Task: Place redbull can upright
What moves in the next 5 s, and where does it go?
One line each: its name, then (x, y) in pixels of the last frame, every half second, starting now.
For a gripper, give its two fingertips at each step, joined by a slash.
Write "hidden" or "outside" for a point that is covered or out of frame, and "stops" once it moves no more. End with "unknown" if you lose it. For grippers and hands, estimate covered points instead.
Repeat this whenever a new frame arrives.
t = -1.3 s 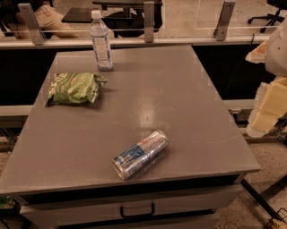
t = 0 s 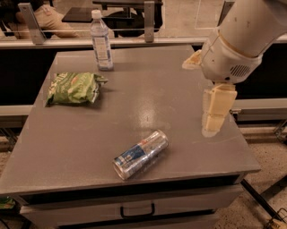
silver and blue Red Bull can: (141, 154) (141, 154) (141, 154) (141, 154) (141, 154) (138, 141) (136, 117) (137, 101) (136, 89) (135, 89) (136, 86)
robot gripper with yellow fingers: (208, 135)/(183, 66) (198, 148)/(163, 82) (187, 161)/(143, 98) (178, 161)/(141, 117) (165, 153)/(146, 131) (163, 139)/(146, 118) (161, 115)/(143, 95) (160, 99)/(140, 79) (157, 85)/(136, 66) (157, 84)/(135, 66) (157, 79)/(134, 62)

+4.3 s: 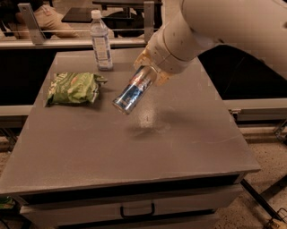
silver and blue Red Bull can: (135, 89) (136, 87) (140, 82) (145, 74) (146, 67) (146, 65) (146, 64) (145, 65) (143, 72) (140, 81) (140, 87)
robot gripper with yellow fingers: (157, 85)/(135, 67) (157, 81)/(134, 63) (157, 72)/(135, 58) (157, 62)/(137, 51) (154, 50)/(138, 43) (149, 43)/(135, 42) (143, 37)/(132, 42) (142, 36)/(132, 42) (142, 42)/(130, 50) (141, 51)/(126, 62) (140, 59)/(125, 72)

